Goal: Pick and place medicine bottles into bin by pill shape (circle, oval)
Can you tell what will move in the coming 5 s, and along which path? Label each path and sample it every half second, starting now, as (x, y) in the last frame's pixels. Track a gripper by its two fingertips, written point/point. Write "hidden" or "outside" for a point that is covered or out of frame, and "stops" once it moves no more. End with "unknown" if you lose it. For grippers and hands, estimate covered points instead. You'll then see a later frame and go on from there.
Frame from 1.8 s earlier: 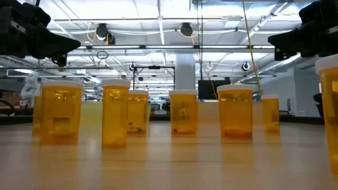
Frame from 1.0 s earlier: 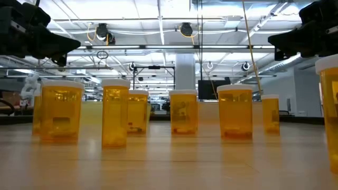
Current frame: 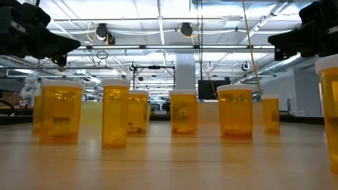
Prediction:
robot's left gripper: (79, 45)/(78, 45) (79, 45)/(79, 45) (79, 45)/(78, 45) (79, 45)/(79, 45) (79, 45)/(79, 45) (80, 44)/(79, 43) (79, 44)/(79, 43) (79, 44)/(79, 43) (79, 6)/(78, 5) (103, 5)/(102, 4) (120, 33)/(119, 32)
robot's right gripper: (270, 49)/(270, 49) (270, 49)/(270, 49) (270, 49)/(270, 49) (270, 49)/(270, 49) (270, 46)/(270, 46) (268, 0)/(268, 0) outside outside (224, 4)/(224, 4) (229, 34)/(229, 34) (244, 30)/(243, 31)

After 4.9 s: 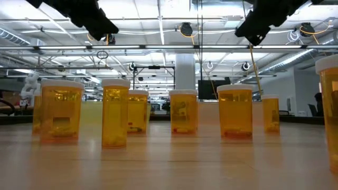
robot's right gripper: (237, 33)/(237, 33) outside/(278, 12) outside outside outside outside outside outside outside outside outside

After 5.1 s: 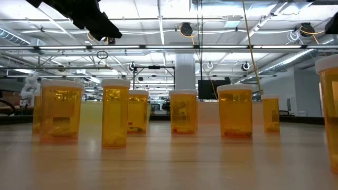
amber pill bottle with white cap: hidden hidden hidden hidden hidden (281, 53) (249, 64) (236, 80) hidden hidden hidden
robot's right gripper: outside outside outside outside outside/(337, 73) (278, 43)/(275, 57) (241, 57)/(242, 63) (229, 76)/(232, 77) (235, 97)/(238, 97) (235, 104)/(239, 104) (238, 108)/(241, 107)

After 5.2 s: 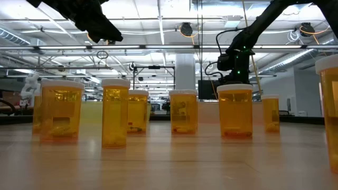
amber pill bottle with white cap: (61, 111) (61, 111) (61, 111) (61, 111) (61, 111) (61, 111) (61, 111) (61, 111) (61, 111) (61, 111) (66, 105)
robot's left gripper: (123, 39)/(121, 36) (123, 39)/(121, 36) (123, 39)/(121, 36) (123, 40)/(121, 36) (96, 44)/(92, 38) (78, 64)/(70, 55) (60, 85)/(33, 66) (31, 114)/outside (48, 140)/(28, 145) (77, 136)/(63, 147) (81, 127)/(74, 132)
robot's right gripper: (238, 108)/(241, 107) (236, 107)/(241, 106) (222, 70)/(227, 72) (210, 34)/(212, 41) (218, 49)/(213, 56) (221, 56)/(216, 62) (221, 57)/(217, 62) (221, 56)/(216, 62) (221, 57)/(216, 62) (222, 57)/(216, 62) (220, 54)/(216, 61)

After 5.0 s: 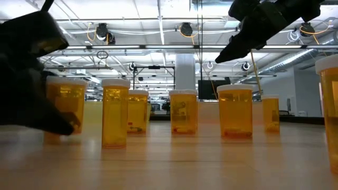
amber pill bottle with white cap: (66, 105) (101, 52) (109, 61) (115, 58) (117, 55) (119, 55) (127, 54) (153, 57) (188, 66) (201, 83) (215, 99)
robot's left gripper: (81, 127)/(74, 132) (114, 75)/(113, 72) (118, 83)/(116, 81) (124, 73)/(122, 70) (126, 73)/(124, 70) (126, 72)/(125, 70) (127, 72)/(126, 70) (121, 80)/(123, 81) (119, 85)/(124, 87) (120, 84)/(126, 85) (124, 81)/(130, 81)
robot's right gripper: (220, 54)/(216, 61) (180, 26)/(181, 38) (121, 7)/(127, 27) (115, 27)/(124, 44) (109, 34)/(117, 48) (111, 36)/(116, 46) (117, 37)/(121, 46) (149, 36)/(150, 42) (183, 60)/(186, 61) (205, 84)/(210, 84) (212, 95)/(217, 95)

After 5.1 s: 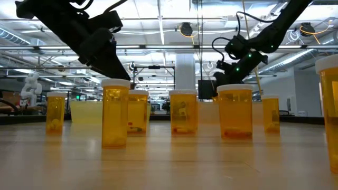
robot's left gripper: (124, 81)/(130, 81) (133, 77)/(139, 76) (135, 77)/(142, 76) (135, 77)/(141, 76) (135, 77)/(141, 76) (134, 78)/(139, 75) (125, 69)/(126, 61) (121, 65)/(121, 56) (121, 65)/(121, 56) (121, 65)/(121, 56) (123, 62)/(123, 53)
robot's right gripper: (212, 96)/(218, 97) (217, 100)/(223, 101) (217, 106)/(223, 106) (216, 102)/(225, 103) (215, 68)/(221, 72) (215, 44)/(216, 55) (206, 25)/(202, 43) (189, 36)/(184, 53) (175, 70)/(172, 80) (180, 92)/(177, 99) (182, 96)/(180, 101)

